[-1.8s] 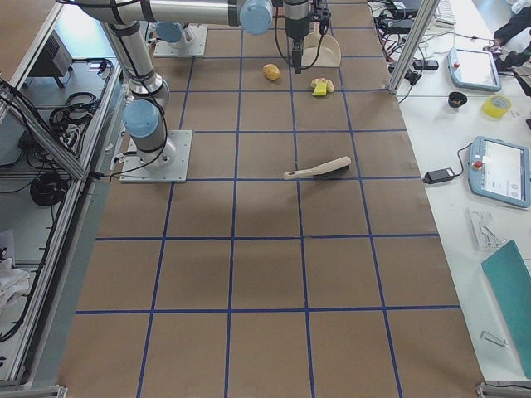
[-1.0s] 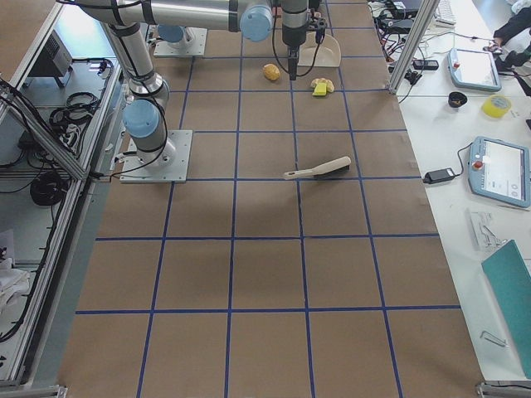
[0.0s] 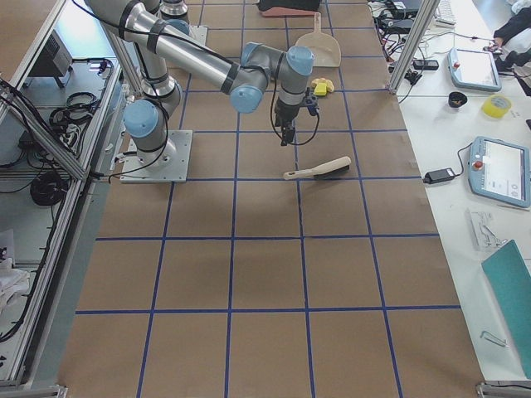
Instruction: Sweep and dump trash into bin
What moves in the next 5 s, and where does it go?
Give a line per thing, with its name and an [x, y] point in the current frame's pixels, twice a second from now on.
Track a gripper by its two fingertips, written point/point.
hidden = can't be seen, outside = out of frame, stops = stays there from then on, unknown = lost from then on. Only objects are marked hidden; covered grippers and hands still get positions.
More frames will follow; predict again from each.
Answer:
robot's left gripper: outside [303, 7]/[320, 7] [311, 18]/[328, 17] [313, 25]/[330, 24] [313, 28]/[329, 28] [323, 27]/[329, 27] [325, 27]/[331, 26] [317, 28]/[323, 28] [315, 33]/[321, 32] stops
robot's right gripper: [278, 128]/[283, 146] [271, 158]/[280, 176] [268, 163]/[277, 181] [268, 164]/[277, 181] [274, 167]/[282, 184] [277, 170]/[285, 186] [280, 172]/[288, 188] [283, 172]/[291, 187] [289, 168]/[297, 183] [290, 169]/[297, 182] [292, 174]/[295, 179]

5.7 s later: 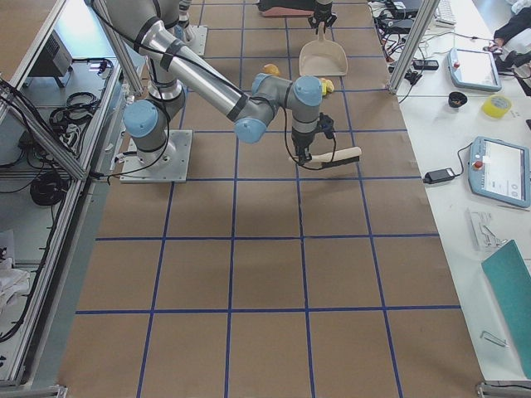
beige hand brush: [332, 158] [327, 126] [322, 94] [318, 74] [313, 69] [298, 74] [283, 80] [276, 81] [277, 78] [278, 74] [284, 67]
beige dustpan: [323, 56] [323, 56] [323, 56] [322, 56] [321, 56] [306, 54] [292, 51] [284, 50] [282, 51] stops
yellow sponge piece: [319, 90] [321, 82] [322, 74] [322, 66] [321, 58] [306, 55] [292, 52] [285, 52] [282, 53] stops
curved bread piece: [324, 84] [325, 77] [326, 71] [327, 63] [327, 56] [313, 54] [299, 52] [291, 51] [289, 53] stops
robot's left gripper: [317, 34]/[323, 34] [317, 35]/[323, 34] [317, 35]/[323, 35] [317, 35]/[323, 35] [317, 33]/[323, 33] [312, 24]/[318, 25] [294, 24]/[300, 25] [280, 26]/[286, 27] [276, 29]/[282, 30] stops
robot's right gripper: [299, 161]/[301, 166] [295, 117]/[295, 121] [288, 88]/[288, 92] [290, 59]/[291, 63] [287, 62]/[287, 66] [268, 65]/[267, 68] [254, 65]/[251, 67] [247, 57]/[244, 60] [245, 51]/[241, 54] [253, 58]/[250, 61] [263, 49]/[261, 53]

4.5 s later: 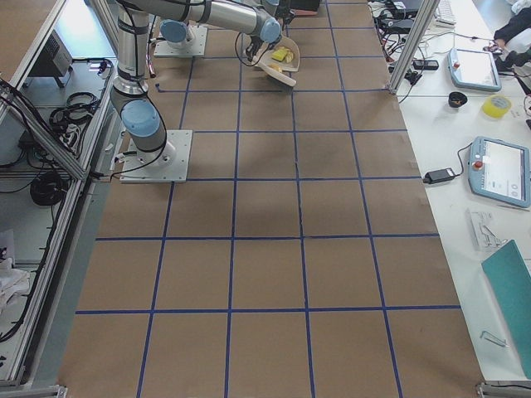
beige hand brush: [277, 75] [283, 67] [290, 60] [293, 61] [296, 64] [299, 68] [307, 97] [317, 136] [324, 169] stops
orange potato-like lump: [275, 70] [275, 65] [275, 60] [277, 58] [278, 58] [279, 57] hidden hidden hidden hidden hidden
robot's left gripper: [276, 30]/[282, 31] [277, 30]/[283, 31] [277, 30]/[283, 31] [277, 32]/[284, 32] [278, 32]/[284, 33] [280, 32]/[286, 32] [293, 18]/[299, 18] outside outside outside outside
robot's right gripper: [252, 58]/[249, 61] [262, 50]/[261, 54] [265, 45]/[264, 50] [256, 44]/[254, 48] [253, 43]/[251, 47] [265, 48]/[264, 52] [288, 82]/[287, 86] [293, 136]/[293, 141] [290, 164]/[290, 170] stops

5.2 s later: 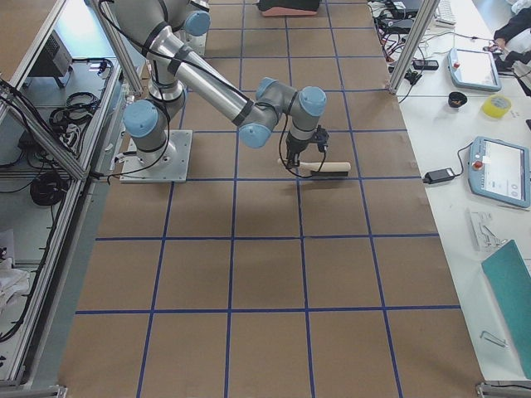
robot's right gripper: [288, 163]/[289, 169] [287, 163]/[288, 172] [294, 147]/[296, 166] [305, 97]/[307, 116] [301, 35]/[302, 51] [290, 28]/[292, 42] [294, 30]/[298, 44] [296, 27]/[299, 41] [296, 24]/[300, 39] stops

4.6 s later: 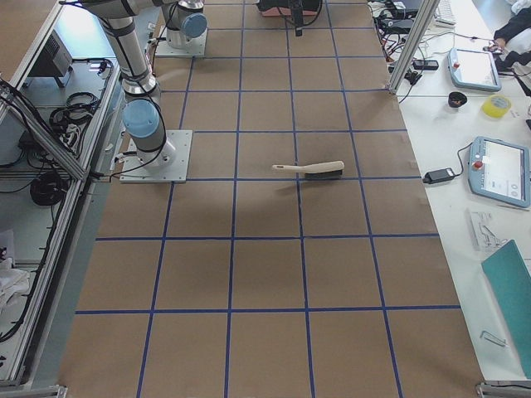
beige dustpan: hidden hidden [319, 6] [325, 24] [327, 38] [324, 46] [323, 47] [322, 48] [320, 49] stops
robot's left gripper: outside outside outside [323, 2]/[330, 1] [322, 19]/[328, 18] [318, 25]/[324, 25] stops

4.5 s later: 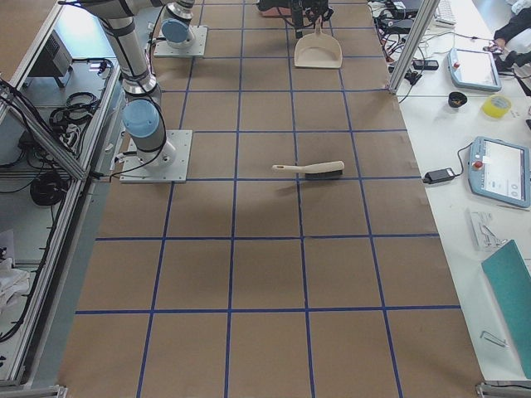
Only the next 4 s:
robot's left gripper: [315, 29]/[321, 29] [315, 27]/[321, 27] [314, 27]/[321, 27] [314, 26]/[322, 26] [319, 11]/[327, 13] outside outside outside outside
robot's right gripper: [296, 24]/[299, 38] [297, 24]/[300, 39] [300, 27]/[301, 42] [302, 43]/[301, 59] [303, 46]/[302, 62] [302, 46]/[299, 62] [301, 45]/[299, 61] [298, 42]/[295, 59] [297, 42]/[295, 59]

